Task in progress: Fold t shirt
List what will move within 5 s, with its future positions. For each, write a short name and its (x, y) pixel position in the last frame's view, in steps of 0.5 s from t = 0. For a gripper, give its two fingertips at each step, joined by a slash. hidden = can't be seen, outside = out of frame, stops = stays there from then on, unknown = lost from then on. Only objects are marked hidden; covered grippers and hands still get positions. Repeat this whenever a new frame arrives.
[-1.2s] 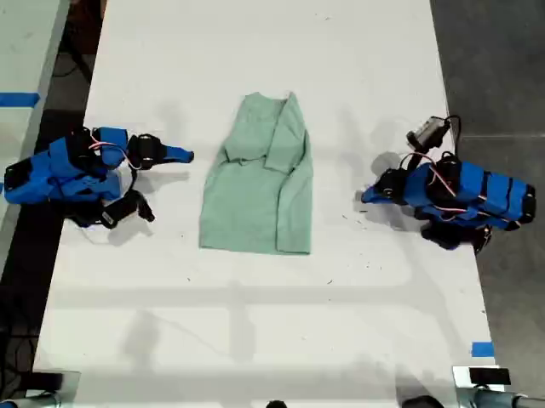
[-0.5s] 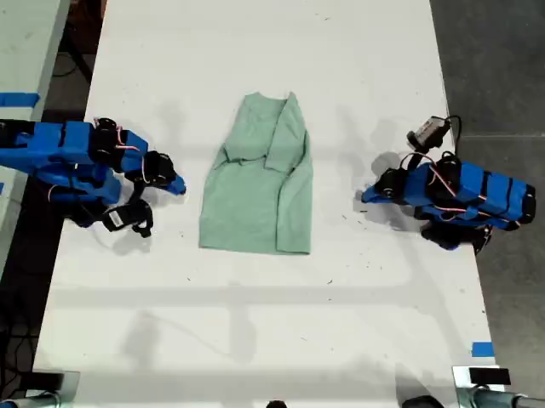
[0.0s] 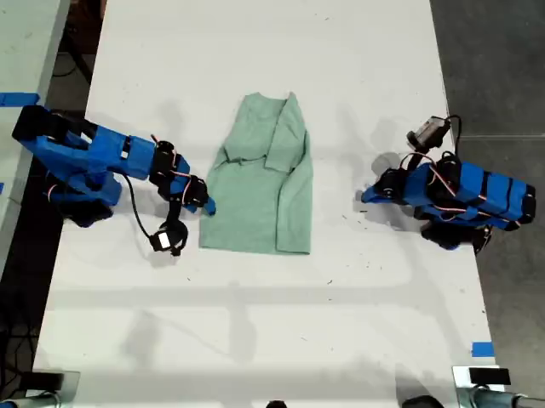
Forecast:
green t-shirt: (260, 183) (262, 182) (264, 180) (272, 177) stops
robot's left gripper: (204, 211)/(214, 212) (212, 210)/(214, 210) (235, 201)/(235, 201) (271, 204)/(271, 204) (281, 202)/(291, 205) (206, 134)/(206, 134) (196, 164)/(196, 164) stops

